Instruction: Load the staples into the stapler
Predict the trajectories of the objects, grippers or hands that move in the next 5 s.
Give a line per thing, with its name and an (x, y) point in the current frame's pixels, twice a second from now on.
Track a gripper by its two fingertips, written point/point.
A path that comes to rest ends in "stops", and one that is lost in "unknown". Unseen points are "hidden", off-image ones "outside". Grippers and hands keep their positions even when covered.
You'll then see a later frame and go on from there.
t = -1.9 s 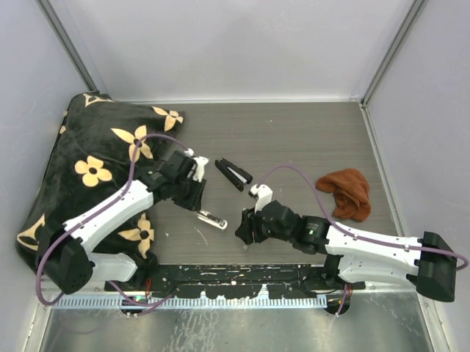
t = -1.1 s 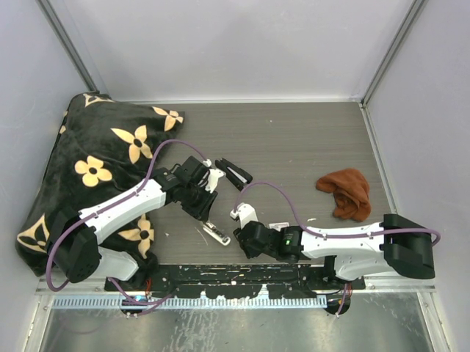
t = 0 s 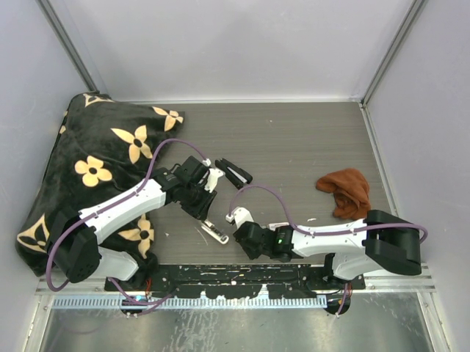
robot's right gripper: (244, 248)/(248, 245) (233, 246)/(239, 240) (236, 246)/(240, 241) (235, 245)/(239, 241) (238, 245)/(240, 243) (240, 243)/(245, 238) (237, 246)/(246, 243) (235, 246)/(243, 244) (235, 245)/(240, 243) (241, 244)/(245, 242) (234, 234)/(237, 231)

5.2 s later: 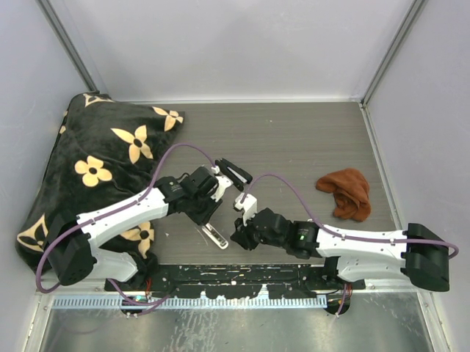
robot's right gripper: (231, 237)/(234, 234) (222, 239)/(224, 236) (222, 241)/(225, 238) (222, 241)/(225, 238) (220, 241)/(223, 237) (220, 243)/(223, 240) (221, 243)/(223, 240) (221, 243)/(223, 240) (221, 242)/(223, 239) stops

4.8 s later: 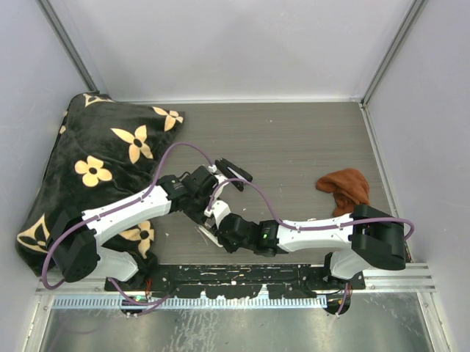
robot's right gripper: (220, 240)/(223, 236) (220, 239)/(223, 236) (221, 239)/(223, 236) (222, 237)/(225, 234) (228, 245)/(231, 242) (221, 244)/(224, 241) (228, 247)/(231, 244) (231, 249)/(234, 246) (228, 247)/(231, 244) (225, 246)/(228, 243) (224, 249)/(227, 246)

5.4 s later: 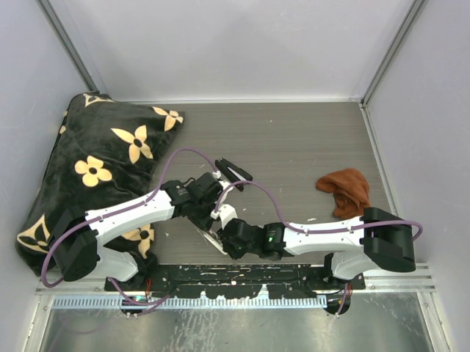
white stapler: (214, 241) (214, 242) (214, 242) (214, 243) (213, 243) (216, 245) (218, 247) (218, 248) (218, 249) stops
robot's left gripper: (204, 223)/(210, 227) (205, 223)/(210, 228) (205, 224)/(210, 228) (203, 224)/(208, 228) (201, 226)/(206, 230) (204, 228)/(209, 231) (209, 228)/(214, 230) (211, 227)/(216, 229) (211, 228)/(215, 230) (210, 228)/(215, 230) (213, 230)/(218, 233)
robot's right gripper: (225, 248)/(228, 245) (226, 247)/(229, 244) (226, 247)/(229, 244) (224, 248)/(227, 245) (223, 249)/(225, 246) (226, 251)/(229, 248) (229, 253)/(232, 250) (229, 255)/(232, 252) (229, 257)/(231, 254) (228, 256)/(231, 253) (229, 252)/(231, 249)

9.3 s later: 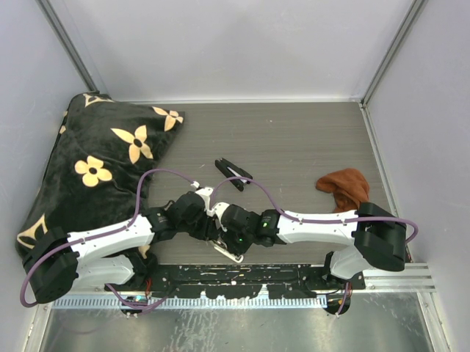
white stapler: (228, 251) (228, 251) (228, 251) (228, 250) (228, 250) (227, 250) (227, 249) (226, 249) (225, 249) (222, 250) (217, 245)
robot's right gripper: (229, 251)/(232, 248) (229, 252)/(231, 248) (229, 251)/(231, 248) (229, 251)/(232, 248) (230, 251)/(232, 248) (232, 250)/(235, 246) (237, 252)/(239, 249) (236, 252)/(238, 249) (232, 253)/(235, 250) (230, 250)/(233, 247) (231, 238)/(233, 235)

